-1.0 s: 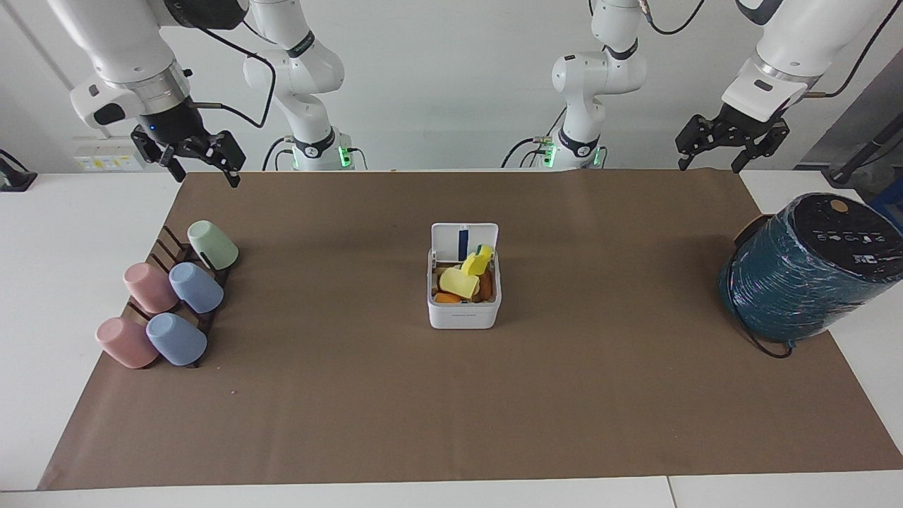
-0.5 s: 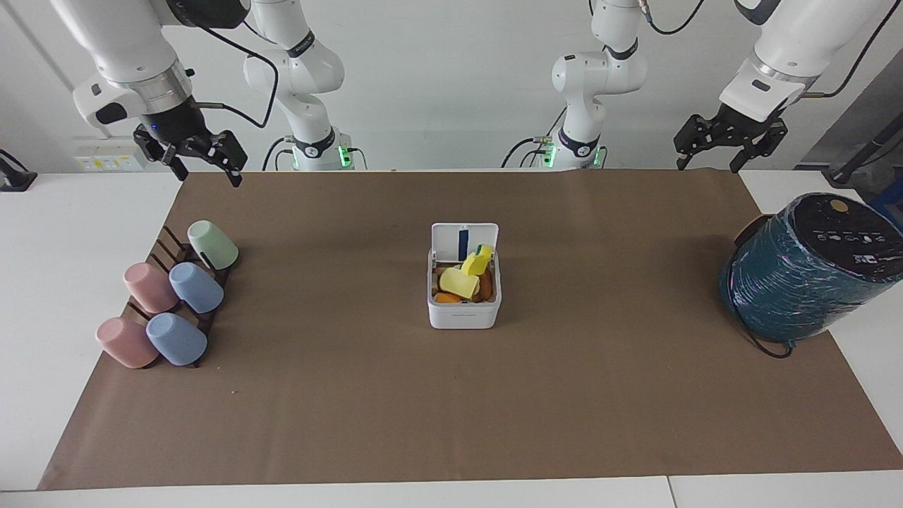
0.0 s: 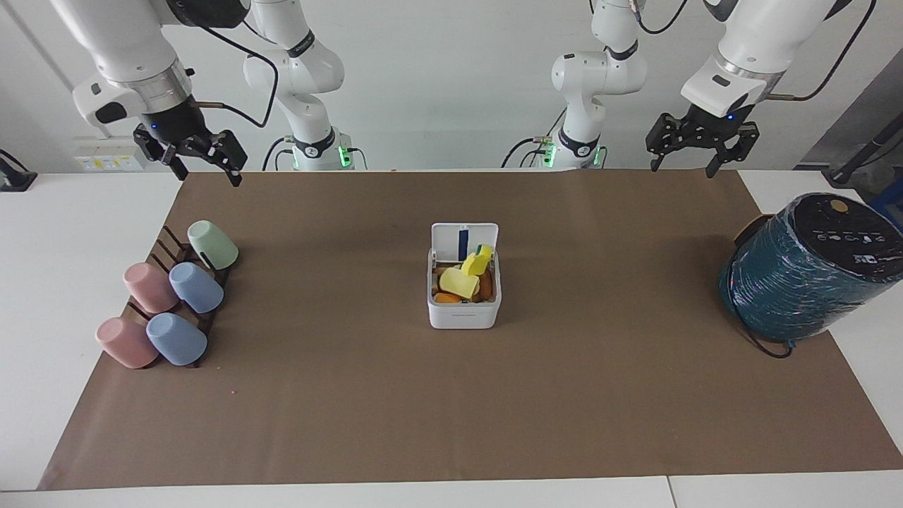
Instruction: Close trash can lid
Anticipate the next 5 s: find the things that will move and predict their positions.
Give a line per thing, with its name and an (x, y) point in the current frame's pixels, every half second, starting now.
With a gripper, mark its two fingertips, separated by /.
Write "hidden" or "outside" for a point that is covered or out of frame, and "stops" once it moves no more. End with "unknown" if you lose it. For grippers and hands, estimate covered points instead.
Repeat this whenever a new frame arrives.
white trash can lid: (464, 243) (464, 243) (464, 243) (464, 243) (464, 243) (464, 243) (464, 247) (463, 255) (463, 272) stops
robot's left gripper: (656, 168)/(708, 173) (605, 164)/(655, 172) (551, 161)/(595, 168) (509, 158)/(553, 165) (475, 184)/(515, 189) (457, 209)/(492, 213) (464, 234)/(477, 236) (479, 255)/(479, 255) (480, 281)/(480, 281) (476, 289)/(477, 289) (472, 293)/(473, 293)

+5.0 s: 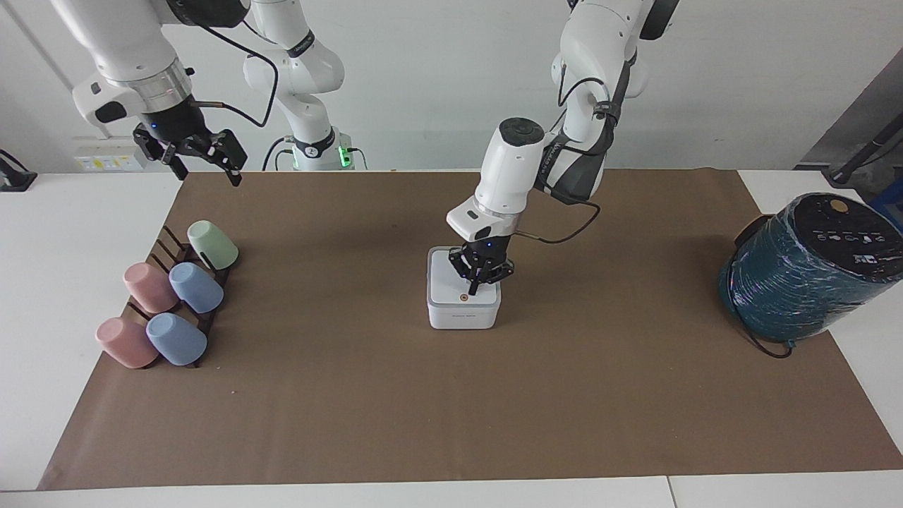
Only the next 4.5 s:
robot's left gripper: (472, 293)/(472, 293) (462, 296)/(462, 296) (466, 275)/(466, 275) (514, 242)/(538, 245) (545, 213)/(593, 215) (596, 208)/(646, 211) (644, 191)/(693, 194) (676, 188)/(722, 190) (682, 178)/(731, 181) (681, 179)/(731, 181)

